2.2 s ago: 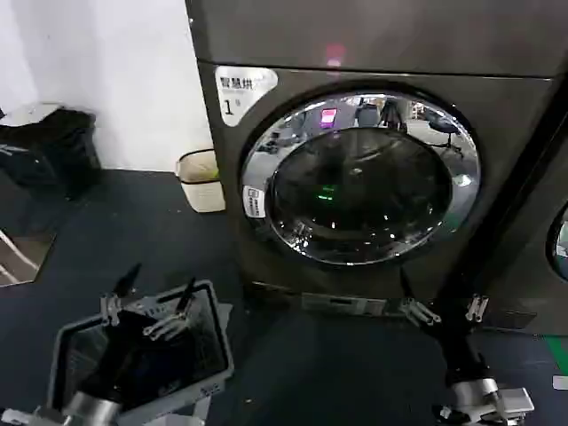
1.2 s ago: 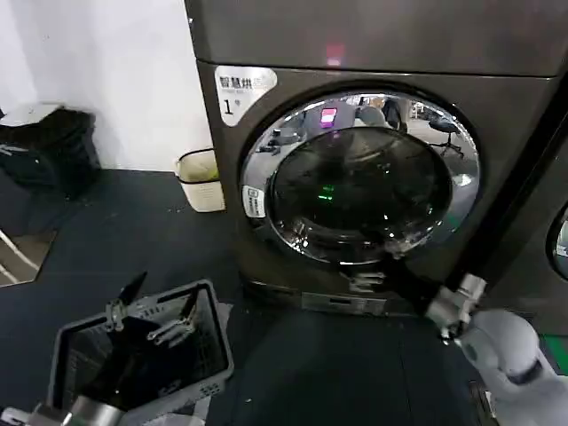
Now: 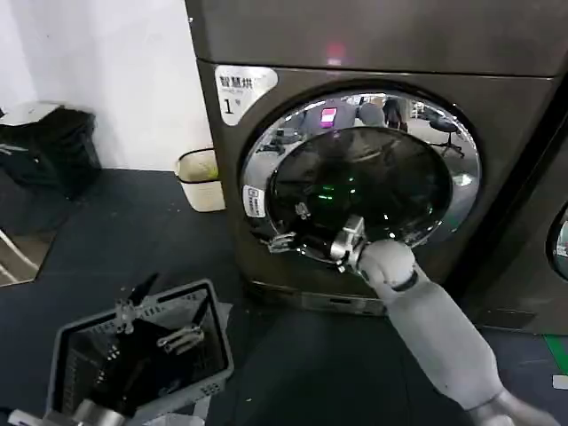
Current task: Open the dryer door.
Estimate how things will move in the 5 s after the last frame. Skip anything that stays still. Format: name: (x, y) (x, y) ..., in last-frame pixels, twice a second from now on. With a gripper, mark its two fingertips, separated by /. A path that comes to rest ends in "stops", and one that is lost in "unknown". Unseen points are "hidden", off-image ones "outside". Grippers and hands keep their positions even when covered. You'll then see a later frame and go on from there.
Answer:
round chrome-rimmed dryer door: (360, 178) (359, 178) (357, 183) (360, 199) (366, 217) (375, 232) (379, 241) (409, 267) (462, 287) (513, 290) (540, 278)
robot's left gripper: (161, 278)/(204, 291) (157, 279)/(201, 291) (147, 288)/(188, 293) (138, 260)/(177, 270) (137, 237)/(168, 247) (205, 224)/(226, 243) (275, 226)/(292, 250) (329, 247)/(343, 279) (373, 268)/(388, 305) (443, 259)/(462, 299) (511, 268)/(537, 311)
robot's right gripper: (237, 231)/(255, 209) (224, 229)/(243, 208) (227, 255)/(240, 229) (247, 315)/(250, 278) (275, 363)/(268, 316) (326, 366)/(314, 316) (420, 304)/(420, 263) outside outside outside outside

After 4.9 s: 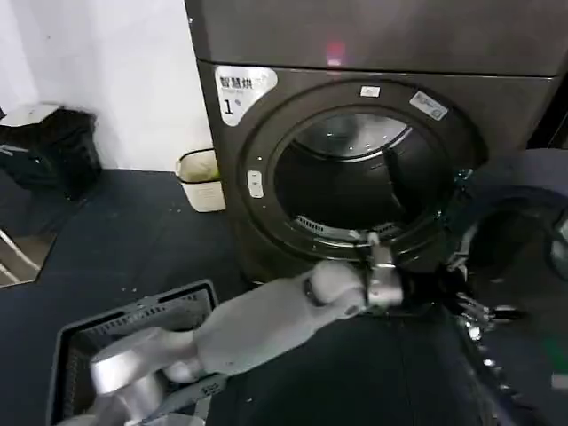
round chrome-rimmed dryer door: (540, 280) (543, 267) (546, 255) (547, 248) (547, 251) stops
robot's left gripper: (498, 266)/(522, 309) (545, 258)/outside (503, 246)/(529, 282) (506, 245)/(533, 281) (532, 249)/(562, 290) outside (502, 239)/(531, 287) (393, 254)/(411, 298) (288, 288)/(299, 327) (204, 316)/(211, 354) (125, 351)/(124, 391)

